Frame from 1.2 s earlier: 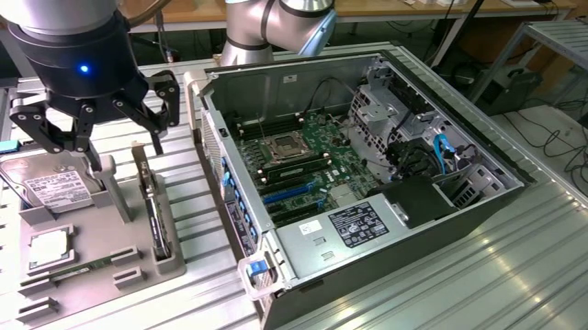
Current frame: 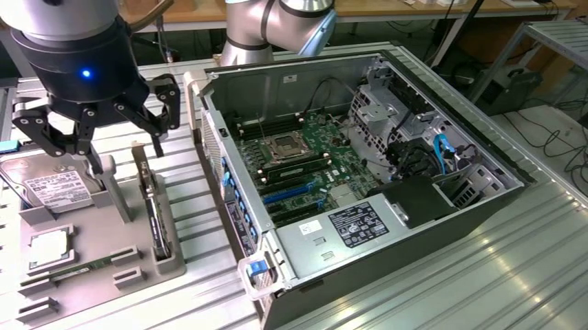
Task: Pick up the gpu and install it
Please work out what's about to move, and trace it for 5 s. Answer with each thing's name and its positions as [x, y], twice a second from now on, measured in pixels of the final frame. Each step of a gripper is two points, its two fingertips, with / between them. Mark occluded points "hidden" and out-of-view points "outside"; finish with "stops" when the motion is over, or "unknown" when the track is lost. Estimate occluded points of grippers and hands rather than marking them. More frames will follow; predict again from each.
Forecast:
gripper: [156, 152]/[101, 167] [156, 153]/[102, 168] [157, 155]/[102, 170] [158, 159]/[103, 174] [158, 161]/[104, 176] [159, 163]/[105, 178] [159, 164]/[105, 179] [159, 165]/[105, 181] stops

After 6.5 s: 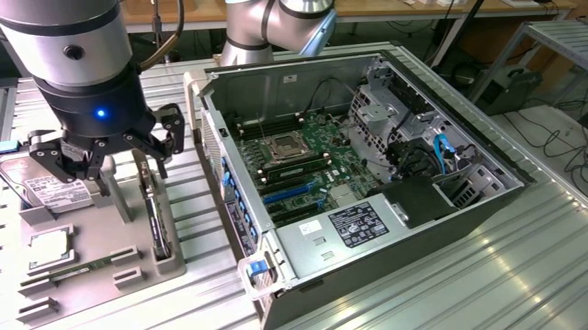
gripper: [160, 174]/[108, 190] [162, 178]/[110, 193] [162, 180]/[111, 195] [163, 181]/[112, 196] [163, 183]/[112, 197] [163, 184]/[113, 198] [163, 185]/[114, 200] [164, 186]/[114, 201] [164, 188]/[115, 202] [165, 189]/[116, 204] [166, 193]/[117, 207]

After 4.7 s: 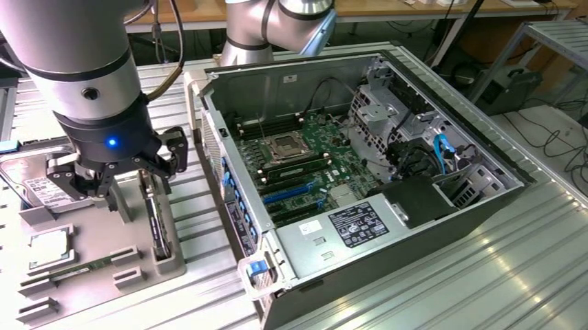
gripper: [165, 190]/[116, 205] [167, 199]/[121, 213] [171, 216]/[134, 226] [163, 223]/[148, 227] [162, 223]/[150, 227] [162, 223]/[150, 227] [162, 222]/[150, 226] [162, 221]/[149, 225] stops

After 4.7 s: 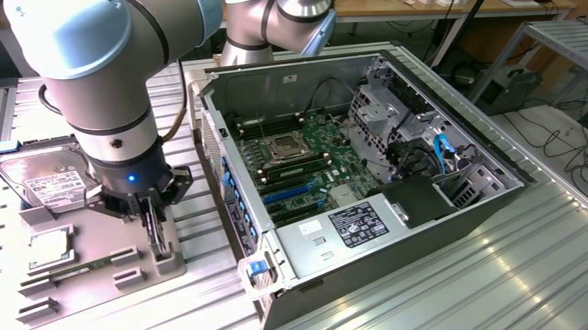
gripper: [161, 218]/[148, 221] [160, 216]/[148, 220] [160, 215]/[147, 219] [160, 214]/[147, 217] [159, 213]/[147, 216] [159, 211]/[146, 215] [159, 210]/[146, 213] stops

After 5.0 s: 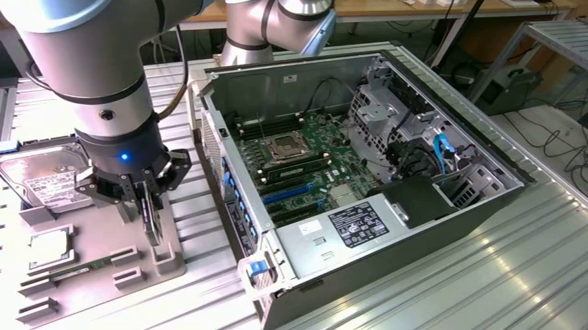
graphics card: [148, 199] [147, 198] [147, 196] [146, 194] [146, 193] [145, 191] [144, 189] [143, 186] [142, 184] [141, 182] [140, 179]
gripper: [158, 205]/[144, 209] [157, 204]/[144, 207] [157, 202]/[143, 206] [156, 200]/[142, 203] [155, 198]/[141, 201] [155, 196]/[141, 199] [154, 194]/[140, 197] [153, 191]/[139, 194] [152, 187]/[138, 191] [151, 185]/[137, 188] [150, 181]/[135, 185]

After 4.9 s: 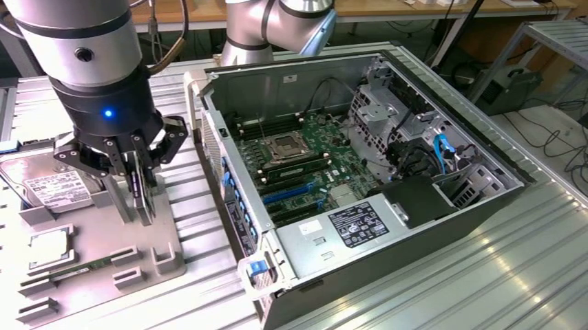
graphics card: [141, 180] [139, 177] [138, 175] [137, 172] [136, 171] [135, 168] [134, 165] [133, 163] [132, 160] [132, 158] [130, 155]
gripper: [150, 182]/[136, 185] [149, 179]/[134, 182] [149, 176]/[133, 180] [148, 174]/[132, 177] [147, 171]/[131, 174] [146, 168]/[130, 171] [145, 165]/[129, 169] [144, 163]/[128, 166] [144, 160]/[127, 163] [143, 157]/[126, 160] [142, 154]/[125, 157]

